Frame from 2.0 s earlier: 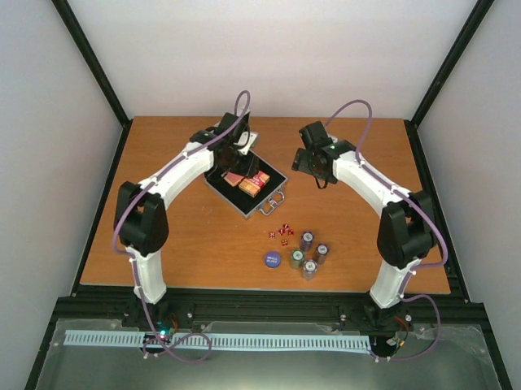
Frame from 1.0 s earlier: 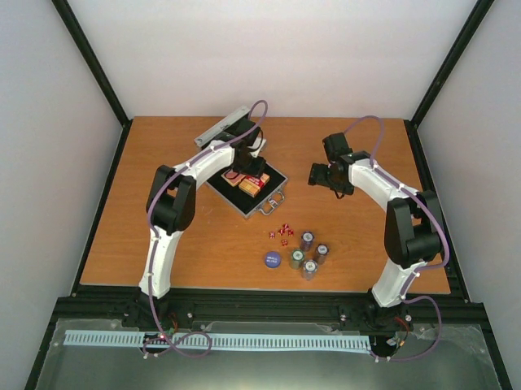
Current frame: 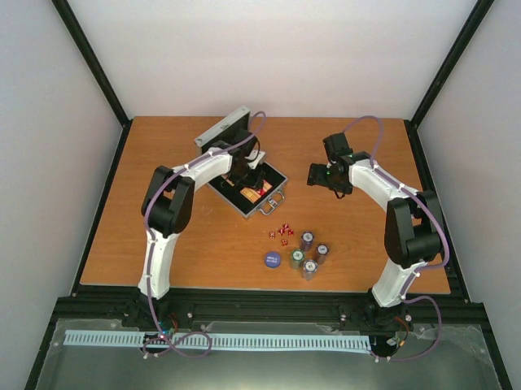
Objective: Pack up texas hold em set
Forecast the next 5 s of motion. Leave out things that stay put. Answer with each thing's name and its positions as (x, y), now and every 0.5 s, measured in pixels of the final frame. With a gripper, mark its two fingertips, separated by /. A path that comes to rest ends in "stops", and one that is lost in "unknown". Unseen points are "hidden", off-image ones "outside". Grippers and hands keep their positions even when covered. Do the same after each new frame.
red die: (286, 227) (286, 227) (286, 227) (286, 227) (286, 227) (286, 227) hidden hidden hidden hidden (247, 181)
robot's left gripper: (250, 184)/(263, 188) (243, 179)/(264, 187) (235, 172)/(260, 182) (224, 200)/(247, 209) (218, 205)/(240, 214) (216, 205)/(239, 214) (215, 205)/(238, 214) (207, 209)/(232, 219) (204, 209)/(229, 218) stops
robot's right gripper: (311, 180)/(338, 187) (310, 184)/(338, 190) (303, 197)/(331, 197) (286, 218)/(300, 215) (281, 226)/(293, 224) (282, 225)/(291, 223) (287, 221)/(290, 220) (256, 176)/(259, 176) (249, 172)/(252, 171) (246, 172)/(254, 171) (252, 174)/(265, 172)

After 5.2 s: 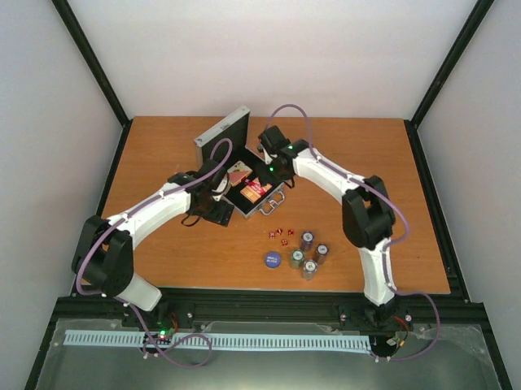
robot's right gripper: (259, 181)/(274, 177) (271, 236)/(284, 227) (274, 234)/(285, 225) (274, 234)/(284, 226) (271, 232)/(281, 224) (270, 227)/(282, 218) (274, 236)/(284, 228) (275, 234)/(281, 229) (279, 226)/(282, 224) (257, 185)/(260, 183) (253, 176)/(256, 175)

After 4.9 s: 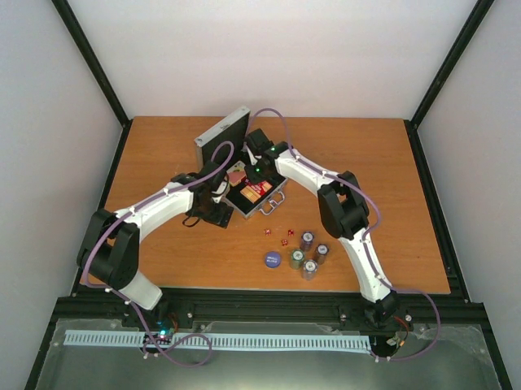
red die: (267, 232) (267, 232) (267, 232) hidden hidden hidden hidden hidden hidden hidden (243, 184)
robot's right gripper: (254, 177)/(257, 176) (247, 178)/(256, 175) (254, 175)/(267, 170) (265, 235)/(279, 226) (263, 234)/(273, 227) (266, 234)/(272, 230) (266, 231)/(269, 228) (249, 197)/(252, 195) (242, 185)/(246, 184) (239, 187)/(247, 183) (251, 188)/(262, 183)

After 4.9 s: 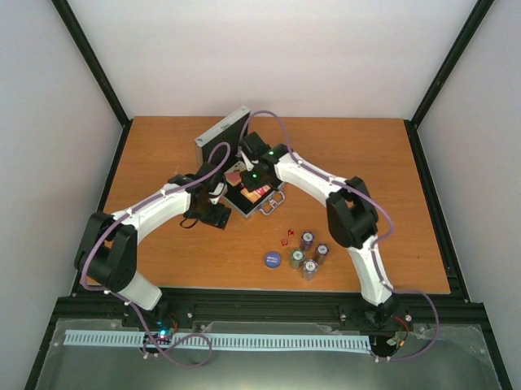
red die: (291, 232) (291, 232) hidden hidden hidden hidden hidden hidden hidden (241, 186) (241, 186)
robot's right gripper: (246, 186)/(257, 181) (281, 229)/(292, 224) (286, 236)/(296, 231) (287, 233)/(291, 231) (269, 203)/(274, 201) (241, 188)/(245, 187) (237, 191)/(240, 190) (238, 188)/(241, 186) (234, 188)/(246, 183) (248, 193)/(261, 187) (278, 236)/(290, 229)

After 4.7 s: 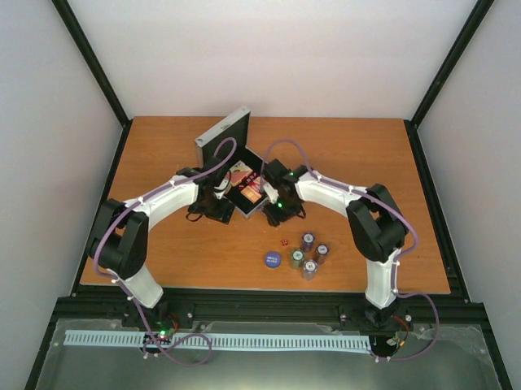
red die: (284, 242) hidden hidden hidden hidden hidden hidden hidden (254, 175) stops
robot's right gripper: (270, 223)/(282, 217) (276, 238)/(288, 232) (280, 243)/(287, 239) (279, 233)/(282, 231) (250, 192)/(253, 191) (244, 181)/(248, 180) (239, 183)/(248, 180) (243, 182)/(257, 177) (272, 218)/(298, 207) (292, 233)/(315, 224) (300, 244)/(315, 239)

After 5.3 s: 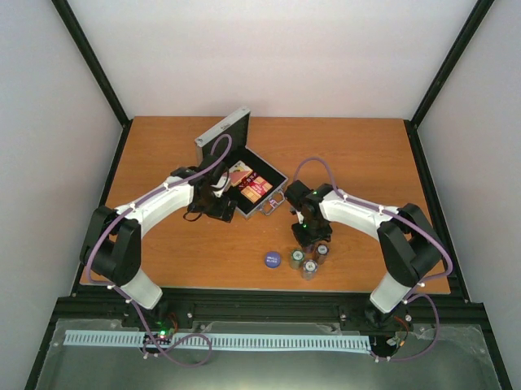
purple poker chip stack: (308, 243) hidden hidden hidden hidden hidden (252, 162) stops
robot's right gripper: (302, 244)/(314, 240) (286, 183)/(298, 181) (254, 152)/(263, 152) (248, 146)/(257, 146) (246, 145)/(255, 146) (245, 149)/(254, 150) (243, 148)/(259, 149) (260, 152)/(281, 152) (307, 231)/(331, 228) (312, 249)/(332, 246) (315, 248)/(326, 246)

